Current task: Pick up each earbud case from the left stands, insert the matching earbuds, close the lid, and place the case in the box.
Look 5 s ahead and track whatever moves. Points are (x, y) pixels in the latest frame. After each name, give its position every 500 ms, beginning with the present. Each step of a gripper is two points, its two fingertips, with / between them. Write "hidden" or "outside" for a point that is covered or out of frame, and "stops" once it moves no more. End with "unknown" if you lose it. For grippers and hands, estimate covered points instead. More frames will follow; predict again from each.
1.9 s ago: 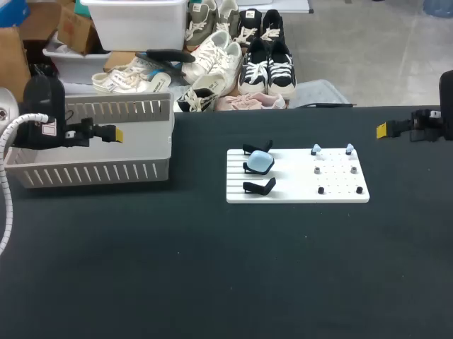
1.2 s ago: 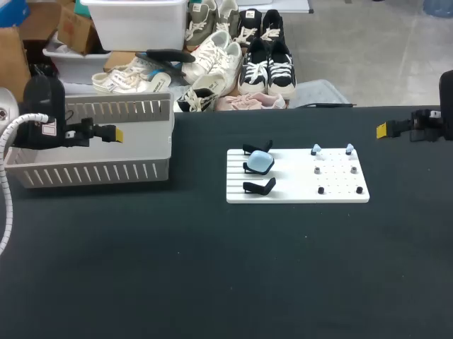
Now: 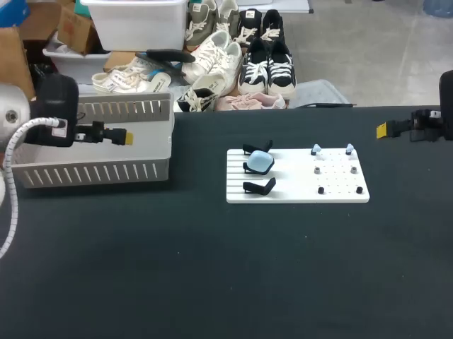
robot's left gripper: (98, 138)/(130, 140) (134, 118)/(158, 137) (163, 116)/(175, 147) (187, 124)/(194, 153) (216, 131)/(219, 160) (230, 134)/(233, 163) (235, 142)/(239, 170) (244, 145)/(249, 172) (251, 148)/(256, 174) (254, 151)/(259, 174) (255, 155)/(259, 172)

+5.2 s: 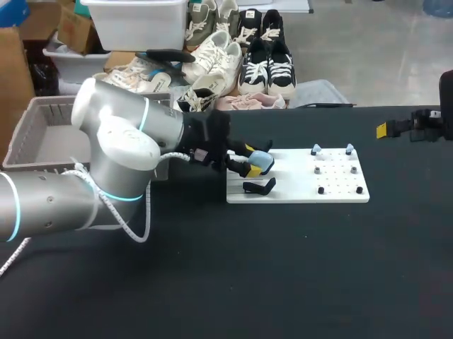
light blue earbud case: (260, 162) (260, 161) (260, 160) (260, 155) (262, 149) (276, 145) (299, 142) (318, 140) (314, 141) (307, 139) (303, 137)
robot's left gripper: (255, 156)/(259, 171) (256, 158)/(259, 169) (257, 160)/(259, 167) (259, 158)/(261, 165) (260, 151)/(262, 159) (270, 147)/(272, 155) (302, 140)/(304, 149) (317, 141)/(319, 150) (314, 147)/(315, 156) (304, 144)/(305, 152) (304, 141)/(305, 150)
robot's right gripper: (380, 133)/(410, 136) (380, 133)/(410, 136) (380, 133)/(410, 136) (380, 133)/(410, 136) (380, 133)/(410, 136) (367, 140)/(397, 140) (336, 147)/(365, 145) (327, 147)/(353, 145) (329, 136)/(355, 134) (357, 140)/(385, 140) (364, 148)/(394, 148)

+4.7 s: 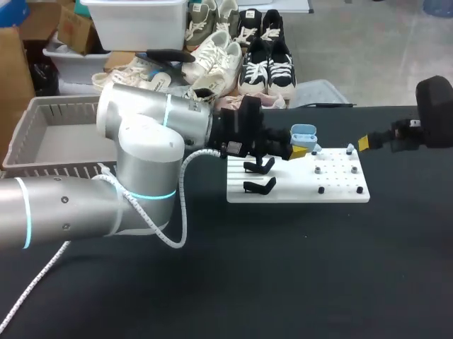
light blue earbud case: (304, 138) (302, 137) (297, 141) (298, 143) stops
robot's left gripper: (303, 142)/(305, 151) (302, 141)/(304, 150) (298, 145)/(300, 154) (299, 149)/(301, 159) stops
robot's right gripper: (362, 146)/(391, 147) (363, 146)/(394, 146) (364, 144)/(395, 145) (363, 142)/(395, 142) (367, 145)/(400, 138) (360, 154)/(392, 136) (357, 155)/(386, 137) (344, 157)/(374, 139) (346, 154)/(369, 141) (346, 153)/(363, 142) (345, 152)/(359, 143)

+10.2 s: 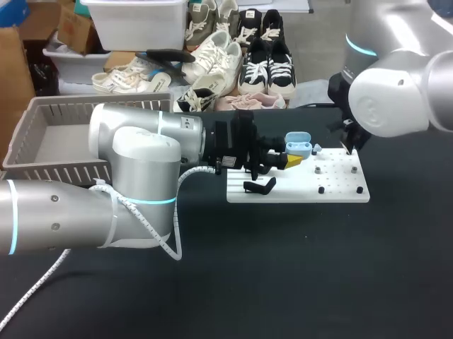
light blue earbud: hidden (360, 150) (363, 145) (357, 131) (338, 120) (315, 122) (306, 129) (304, 133) stops
robot's right gripper: (350, 150)/(356, 147) (357, 152)/(364, 150) (361, 150)/(369, 150) (354, 130)/(361, 132) (335, 116)/(342, 118) (312, 121)/(320, 124) (307, 133)/(314, 136) (301, 133)/(308, 136) (303, 136)/(310, 139) stops

